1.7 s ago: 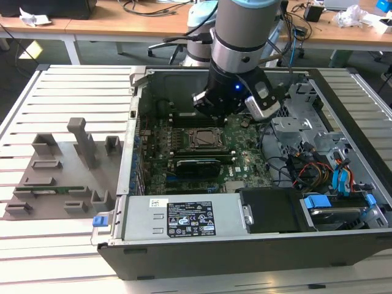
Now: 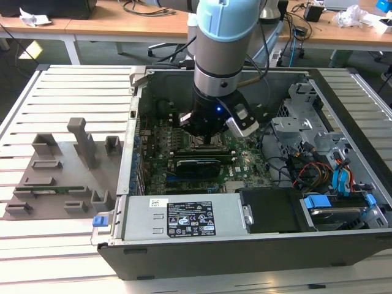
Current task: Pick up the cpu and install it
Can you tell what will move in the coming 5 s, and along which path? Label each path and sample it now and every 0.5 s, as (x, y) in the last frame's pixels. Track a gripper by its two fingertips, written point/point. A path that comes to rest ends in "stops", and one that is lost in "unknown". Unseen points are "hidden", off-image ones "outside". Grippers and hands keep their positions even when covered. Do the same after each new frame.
gripper: (206, 143)/(205, 143) (198, 148)/(198, 148) (194, 149)/(194, 149) (190, 150)/(189, 150) (189, 149)/(189, 149) (189, 148)/(188, 148) (189, 146)/(189, 146) (193, 146)/(193, 146) (198, 142)/(198, 142) (204, 141)/(204, 141) (208, 140)/(208, 140)

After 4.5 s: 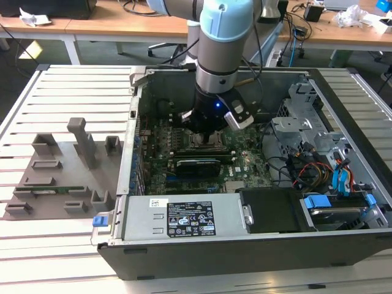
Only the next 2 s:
gripper: (204, 141)/(204, 141) (208, 140)/(208, 140) (210, 138)/(210, 138) (211, 133)/(211, 133) (212, 127)/(212, 127)

